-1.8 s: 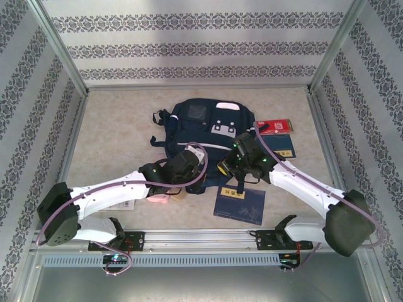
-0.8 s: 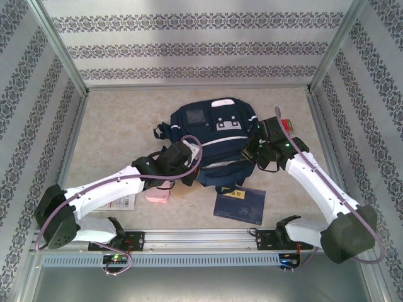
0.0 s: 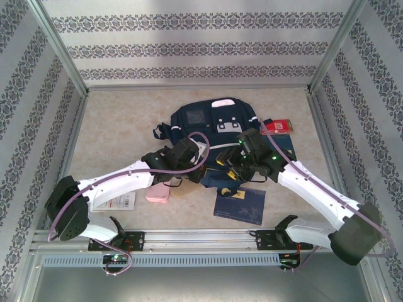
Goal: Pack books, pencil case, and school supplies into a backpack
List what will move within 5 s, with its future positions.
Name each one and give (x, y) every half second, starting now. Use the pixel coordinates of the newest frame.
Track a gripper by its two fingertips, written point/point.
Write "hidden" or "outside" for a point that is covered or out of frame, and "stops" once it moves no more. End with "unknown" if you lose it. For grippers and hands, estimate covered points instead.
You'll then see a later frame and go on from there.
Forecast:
navy backpack: (213, 142) (213, 142) (213, 140) (215, 138) (216, 136) (217, 134) (214, 134) (211, 137) stops
robot's left gripper: (207, 172)/(207, 172) (207, 173)/(208, 173) (206, 169)/(206, 169) (196, 157)/(196, 157) (185, 147)/(186, 147) (185, 144)/(185, 144) (179, 134)/(179, 134) (167, 139)/(176, 138) (198, 128)/(210, 131) (218, 146)/(225, 149) (223, 148)/(229, 150)
robot's right gripper: (225, 156)/(234, 165) (225, 164)/(229, 168) (236, 157)/(236, 157) (248, 151)/(248, 151) (252, 150)/(252, 151) (250, 148)/(252, 150) (249, 139)/(265, 147) (223, 153)/(239, 152) (254, 155)/(270, 163) (253, 162)/(264, 171) (246, 166)/(257, 174)

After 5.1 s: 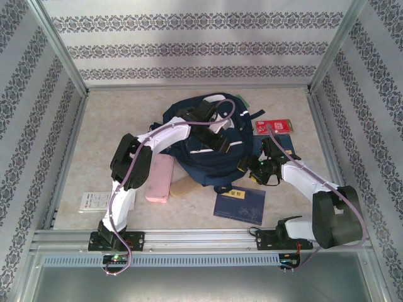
navy backpack: (210, 137) (210, 137) (194, 131) (171, 122) (159, 122) (158, 125) (158, 123) (164, 123) (174, 126) (180, 125) (181, 121)
tan glasses case: (188, 184) (188, 184) (190, 186) (189, 185) (189, 185) (189, 185) (195, 182) (207, 157) (205, 130) (192, 123) hidden
pink pencil case: (160, 178) (160, 178) (159, 178) (160, 183) (160, 184) (160, 184) (160, 184) (162, 187) stops
robot's left gripper: (224, 148)/(230, 150) (227, 148)/(228, 148) (199, 98)/(199, 98) (169, 84)/(170, 84) (164, 92)/(165, 92) (163, 92)/(164, 92) (162, 92)/(163, 92) (164, 85)/(164, 85) (178, 89)/(178, 88) (182, 85)/(182, 85) (184, 79)/(184, 79)
robot's right gripper: (246, 166)/(256, 174) (246, 165)/(257, 173) (241, 147)/(255, 151) (209, 148)/(227, 146) (186, 174)/(209, 170) (182, 180)/(203, 175) (190, 179)/(202, 177) (206, 147)/(220, 148) (202, 120)/(213, 125) (181, 111)/(190, 119) (166, 104)/(180, 115)

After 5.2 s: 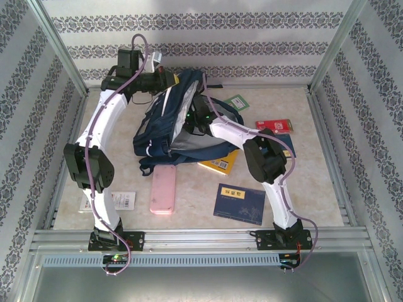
navy backpack: (183, 121) (166, 121) (166, 129) (167, 125) stops
pink pencil case: (163, 189) (163, 189) (163, 189) (163, 189) (163, 189) (163, 189) (164, 187) (167, 178) (172, 167) stops
robot's left gripper: (179, 80)/(179, 80) (169, 83)/(170, 82) (180, 98)/(192, 94) (153, 138)/(174, 132) (149, 182)/(172, 181) (156, 183)/(178, 180) (158, 184)/(178, 182) (161, 171)/(180, 166) (165, 166)/(177, 150) (164, 170)/(171, 151) (163, 172)/(169, 152)
robot's right gripper: (169, 107)/(185, 117) (188, 105)/(206, 111) (215, 125)/(237, 128) (224, 148)/(248, 148) (227, 159)/(251, 159) (227, 164)/(251, 163) (225, 165)/(249, 165) (222, 165)/(245, 164) (204, 164)/(221, 159) (181, 167)/(196, 159) (176, 164)/(185, 161)

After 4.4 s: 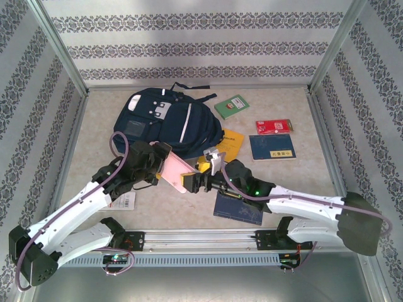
navy backpack: (167, 125) (167, 125) (167, 125) (167, 125) (167, 125) (167, 125) (167, 125) (167, 125) (167, 125) (169, 126) (174, 129)
pink pencil case: (173, 168) (173, 168) (173, 168) (173, 167) (213, 152) (254, 137) (254, 145) (252, 145) (251, 145) (246, 145) (232, 144)
robot's left gripper: (165, 170)/(172, 151) (164, 171)/(170, 152) (163, 172)/(169, 152) (165, 170)/(173, 149) (160, 163)/(174, 146) (188, 115)/(206, 116) (182, 114)/(195, 114) (188, 121)/(199, 120) (194, 122)/(200, 121) (195, 118)/(195, 118) (171, 97)/(171, 97)
robot's right gripper: (185, 167)/(201, 159) (176, 164)/(186, 161) (177, 163)/(183, 161) (181, 161)/(186, 160) (214, 141)/(220, 143) (264, 136)/(269, 140) (265, 144)/(269, 148) (263, 143)/(267, 147) (262, 143)/(266, 147) (261, 143)/(265, 147) (248, 141)/(252, 144)

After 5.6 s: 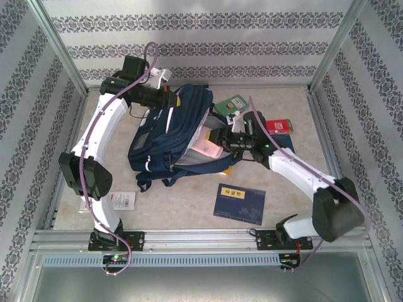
pink pencil case: (200, 140) (181, 138) (176, 138) hidden hidden hidden hidden hidden hidden hidden hidden
robot's left gripper: (181, 102)/(181, 102) (181, 100)/(181, 100) (179, 99)/(180, 99) (180, 98)/(180, 98) (190, 107)/(196, 106) (162, 120)/(176, 118) (116, 187)/(133, 170) (110, 211)/(120, 189) (113, 210)/(121, 189) (114, 205)/(120, 190) (120, 205)/(124, 191)
robot's right gripper: (210, 132)/(214, 135) (187, 133)/(192, 136) (177, 128)/(191, 137) (212, 117)/(228, 125) (242, 122)/(261, 131) (234, 134)/(255, 139) (220, 156)/(241, 156) (207, 164)/(227, 161) (206, 163)/(227, 160) (206, 164)/(226, 161) (176, 180)/(192, 177)

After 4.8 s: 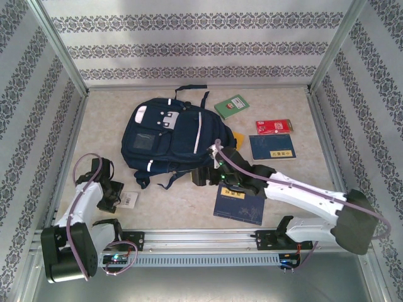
flat white stationery packet: (110, 198) (115, 195) (117, 192) (117, 190) (117, 188) stops
robot's left gripper: (116, 205)/(121, 190) (123, 205)/(126, 191) (125, 200)/(127, 191) (121, 192)/(122, 187) (117, 196)/(120, 181) (97, 186)/(104, 163) (97, 183)/(101, 166) (97, 183)/(101, 170) stops
robot's right gripper: (197, 167)/(215, 164) (151, 189)/(165, 188) (141, 186)/(153, 188) (144, 184)/(155, 187) (148, 179)/(159, 182) (144, 181)/(158, 181) (137, 183)/(151, 181) (131, 184)/(147, 183) (125, 181)/(139, 183) (135, 187)/(150, 187) (129, 183)/(144, 188)

